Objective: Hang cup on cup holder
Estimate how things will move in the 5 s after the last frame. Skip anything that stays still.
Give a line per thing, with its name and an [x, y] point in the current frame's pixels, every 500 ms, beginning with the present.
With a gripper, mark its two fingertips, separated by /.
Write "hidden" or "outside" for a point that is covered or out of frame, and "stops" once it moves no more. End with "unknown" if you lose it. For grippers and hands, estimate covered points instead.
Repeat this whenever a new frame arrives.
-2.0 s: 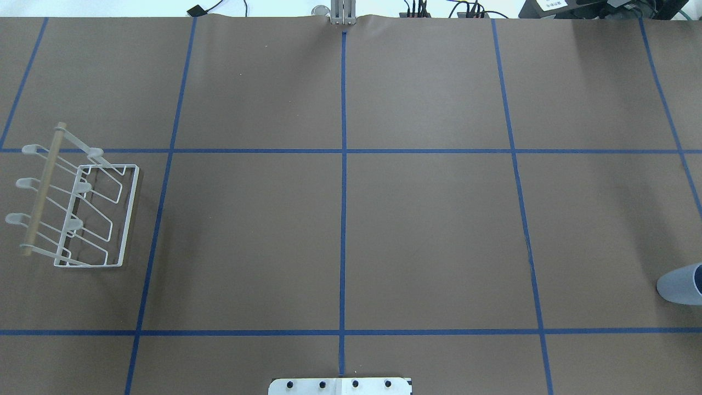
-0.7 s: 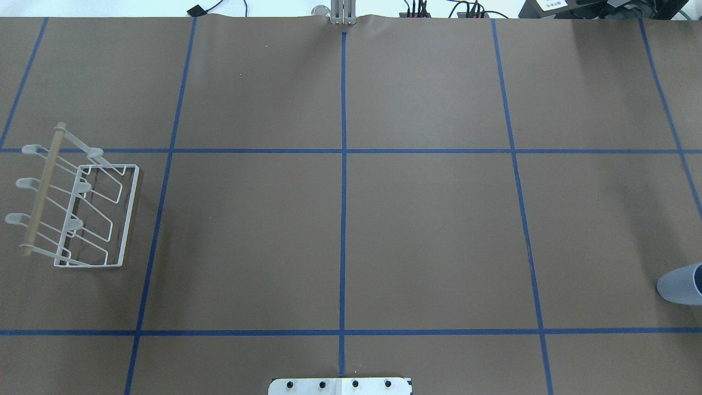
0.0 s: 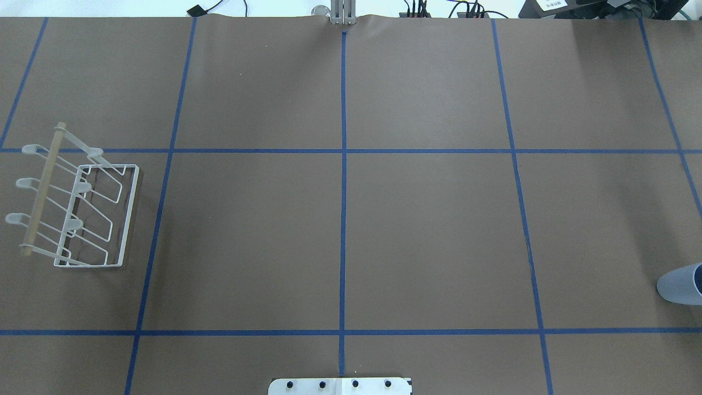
light blue cup: [684, 284] [684, 284] [684, 284] [684, 284] [684, 284] [684, 284] [684, 284] [684, 284] [683, 278] [679, 264] [675, 250]

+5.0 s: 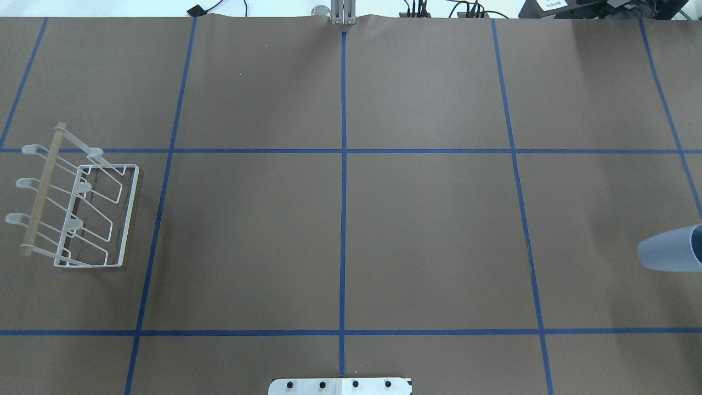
light blue cup: [675, 249] [623, 184] [554, 113] [502, 110] [469, 94] [439, 78] [399, 73] [371, 90] [345, 86] [340, 92] [339, 107]
robot's left gripper: outside outside [26, 85]/[69, 69] [123, 88]/[165, 68] [173, 83]/[206, 54] [211, 94]/[241, 63] [221, 95]/[251, 62] [244, 96]/[268, 50] [278, 98]/[285, 34] [287, 106]/[288, 35] [298, 126]/[299, 55]
robot's right gripper: outside [649, 186]/[650, 186] [576, 123]/[578, 124] [530, 120]/[532, 122] [512, 127]/[514, 128] [482, 100]/[484, 102] [423, 95]/[424, 97] [390, 120]/[391, 123] [370, 119]/[371, 122] [368, 121]/[368, 125] [369, 136]/[369, 139]

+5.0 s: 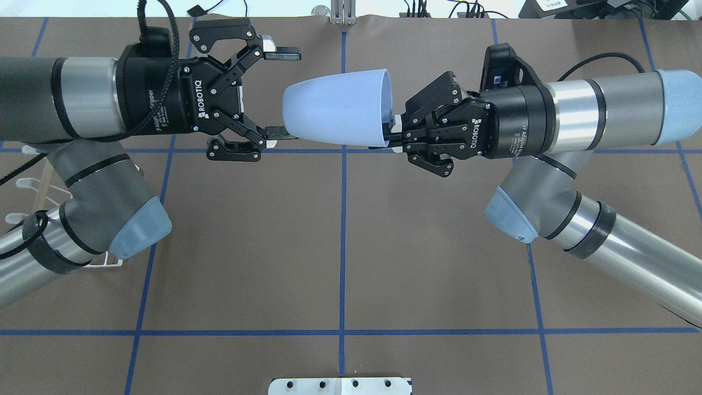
light blue cup: [339, 108] [335, 119] [334, 132] [331, 146] [334, 150] [331, 150] [331, 147] [331, 144] [313, 147] [273, 113] [232, 71]
robot's left gripper: [298, 127]/[300, 56] [309, 150]/[312, 78] [309, 161]/[310, 89] [313, 181]/[313, 107] [310, 174]/[301, 94] [309, 172]/[298, 93] [312, 177]/[301, 100] [316, 172]/[308, 111] [305, 176]/[297, 116] [263, 147]/[248, 87] [201, 69]/[189, 12]
robot's right gripper: [369, 136]/[369, 139] [365, 145]/[366, 148] [366, 159]/[366, 161] [364, 171]/[364, 173] [363, 177]/[363, 179] [362, 175]/[362, 178] [361, 172]/[361, 175] [362, 166]/[361, 178] [386, 144]/[381, 192] [441, 113]/[429, 161] [507, 71]/[501, 102]

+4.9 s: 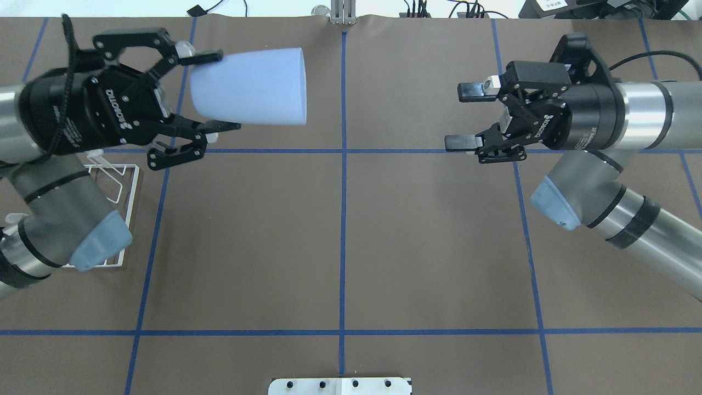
light blue cup: [250, 87] [177, 30] [115, 28] [66, 49] [42, 88] [41, 115] [59, 130] [76, 136] [84, 144] [91, 153] [95, 156]
robot's left gripper: [210, 79]/[194, 20] [159, 48]/[160, 3] [77, 21]/outside [33, 42]/[65, 34] [2, 74]/[43, 74] [1, 101]/[44, 104] [29, 117]/[70, 120] [47, 120]/[86, 123] [53, 125]/[91, 129] [67, 138]/[103, 141] [71, 141]/[107, 144]
robot's right gripper: [492, 77]/[482, 114] [558, 69]/[562, 87] [636, 64]/[652, 72] [686, 65]/outside outside outside outside stops

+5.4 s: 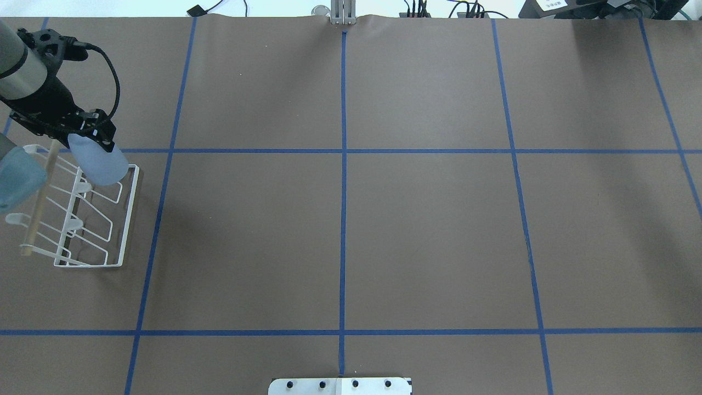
robot's left gripper: [77, 145]/[111, 148] [74, 142]/[118, 147] [65, 127]/[111, 132] outside/[33, 96] outside outside outside outside outside outside outside

